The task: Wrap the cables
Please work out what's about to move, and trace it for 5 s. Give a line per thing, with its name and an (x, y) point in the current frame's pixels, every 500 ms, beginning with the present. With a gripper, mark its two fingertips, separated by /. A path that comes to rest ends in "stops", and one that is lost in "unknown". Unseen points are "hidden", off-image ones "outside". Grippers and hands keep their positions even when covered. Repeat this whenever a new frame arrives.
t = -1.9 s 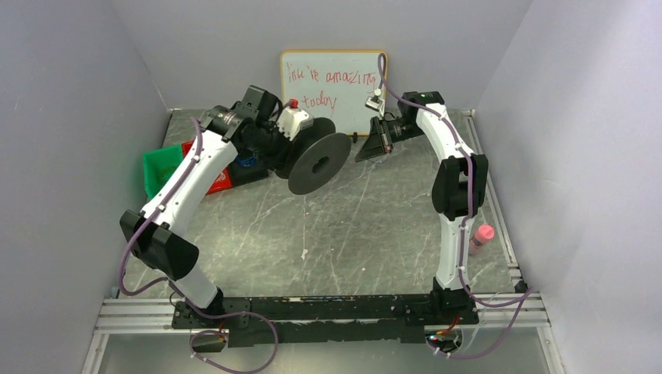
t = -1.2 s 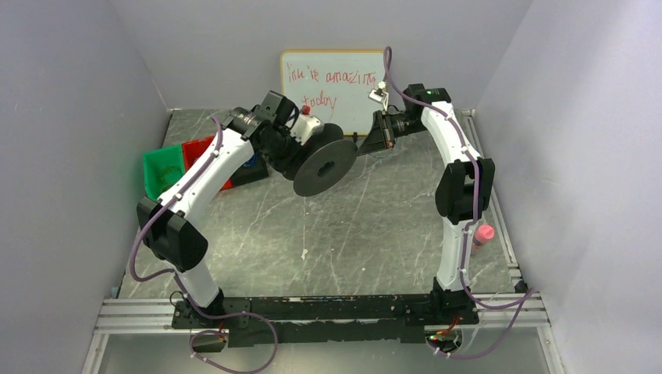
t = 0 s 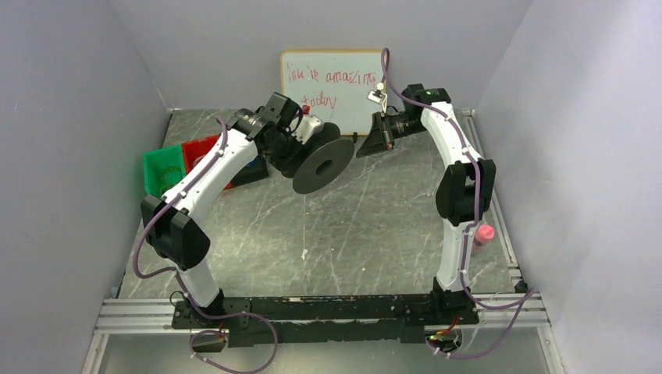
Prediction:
black spool: (317, 158) (316, 161) (318, 166) (319, 169) (317, 166) (316, 164) (315, 162) (316, 159) (314, 148) (313, 139) (320, 124)
thin blue cable: hidden (319, 162) (322, 165) (323, 168) (322, 166) (321, 166) (320, 165) (321, 163) (319, 153) (318, 147) (323, 133)
robot's left gripper: (285, 169)/(285, 169) (283, 170)/(283, 171) (290, 172)/(290, 173) (291, 176)/(291, 176) (288, 176)/(288, 176) (288, 172)/(288, 172) (286, 171)/(286, 171) (289, 170)/(289, 171) (281, 151)/(282, 152) (285, 149)/(286, 149) (291, 134)/(291, 135)
robot's right gripper: (356, 156)/(356, 156) (355, 155)/(355, 155) (349, 158)/(349, 158) (337, 169)/(337, 169) (343, 166)/(343, 166) (346, 161)/(346, 161) (337, 168)/(337, 167) (334, 170)/(334, 170) (344, 187)/(344, 186) (342, 180)/(342, 180) (365, 177)/(365, 172)

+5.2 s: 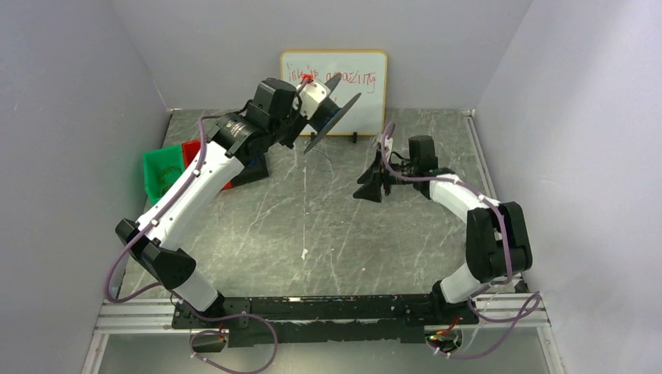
black spool: (325, 114) (327, 114) (329, 113) (329, 114) (331, 130) (330, 152) (333, 157) (334, 158) (335, 155) (333, 144) (336, 138)
thin blue cable: (327, 122) (328, 125) (329, 123) (330, 123) (332, 134) (331, 159) (335, 163) hidden hidden hidden hidden
robot's left gripper: (293, 128)/(293, 128) (296, 127)/(296, 128) (297, 128)/(297, 128) (297, 128)/(297, 128) (299, 142)/(299, 142) (292, 147)/(292, 147) (300, 146)/(300, 147) (310, 152)/(310, 153) (309, 145)/(309, 145) (307, 138)/(307, 139) (308, 134)/(308, 134)
robot's right gripper: (353, 194)/(357, 182) (331, 178)/(337, 161) (331, 175)/(337, 161) (332, 171)/(332, 171) (362, 139)/(362, 139) (376, 150)/(376, 150) (382, 154)/(382, 154) (384, 166)/(384, 166) (373, 172)/(373, 172) (366, 174)/(366, 174) (370, 163)/(370, 163)

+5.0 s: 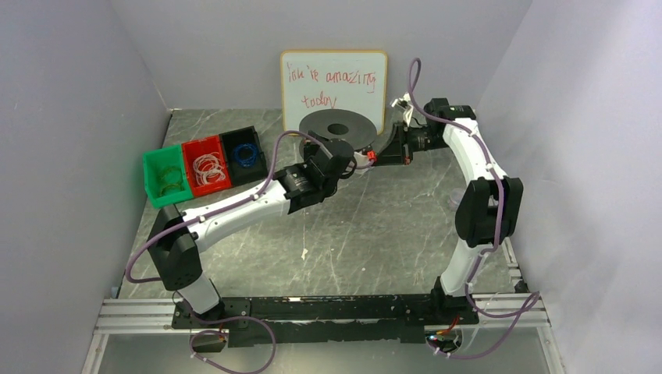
black spool: (336, 137) (337, 137) (338, 136) (340, 137) (342, 137) (344, 139) (347, 139) (350, 140) (351, 139) stops
robot's left gripper: (308, 133)/(308, 134) (308, 133)/(308, 133) (310, 136)/(310, 136) (317, 137)/(317, 137) (316, 134)/(316, 135) (318, 138)/(318, 139) (322, 143)/(322, 143) (325, 141)/(325, 141) (326, 136)/(326, 136) stops
robot's right gripper: (371, 163)/(371, 163) (372, 162)/(372, 162) (372, 158)/(372, 158) (365, 157)/(365, 157) (365, 152)/(365, 152) (375, 151)/(375, 151) (378, 160)/(378, 160) (376, 160)/(376, 160) (380, 151)/(380, 151) stops

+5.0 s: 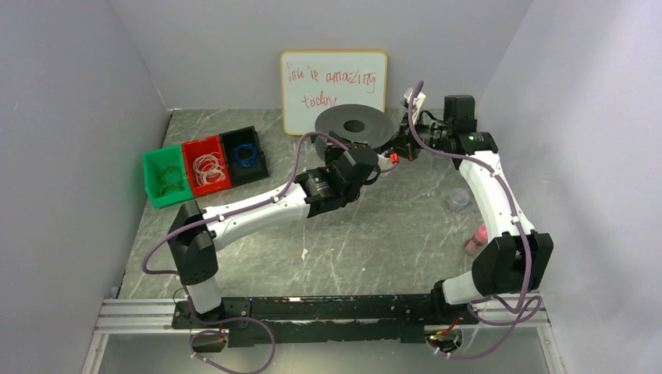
black spool: (353, 134) (352, 138) (350, 141) (349, 142) (345, 144) (340, 156) (337, 171) (340, 181) (347, 177) stops
robot's left gripper: (330, 134)/(330, 135) (331, 139)/(332, 140) (333, 141)/(333, 141) (330, 143)/(330, 143) (322, 141)/(322, 142) (314, 152)/(315, 152) (315, 180)/(315, 180) (322, 192)/(323, 192) (331, 189)/(331, 189) (324, 192)/(327, 190) (314, 196)/(322, 191)
robot's right gripper: (381, 147)/(381, 147) (375, 151)/(375, 151) (371, 147)/(371, 147) (365, 151)/(366, 151) (370, 152)/(374, 144) (396, 152)/(403, 144) (404, 152)/(411, 146) stops

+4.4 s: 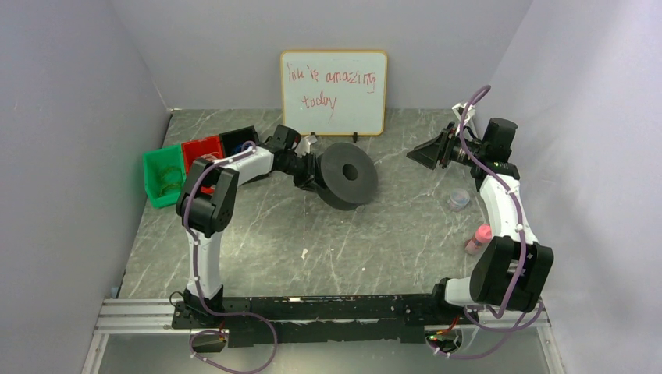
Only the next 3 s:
robot's left gripper: (326, 192)/(328, 190) (316, 195)/(323, 191) (309, 201)/(319, 196) (280, 180)/(295, 177) (235, 166)/(263, 172) (196, 171)/(232, 180) (193, 176)/(228, 186)
robot's right gripper: (408, 153)/(414, 149) (408, 154)/(414, 149) (408, 154)/(414, 149) (409, 154)/(423, 145) (418, 175)/(442, 158) (418, 201)/(447, 182) (419, 202)/(450, 185)

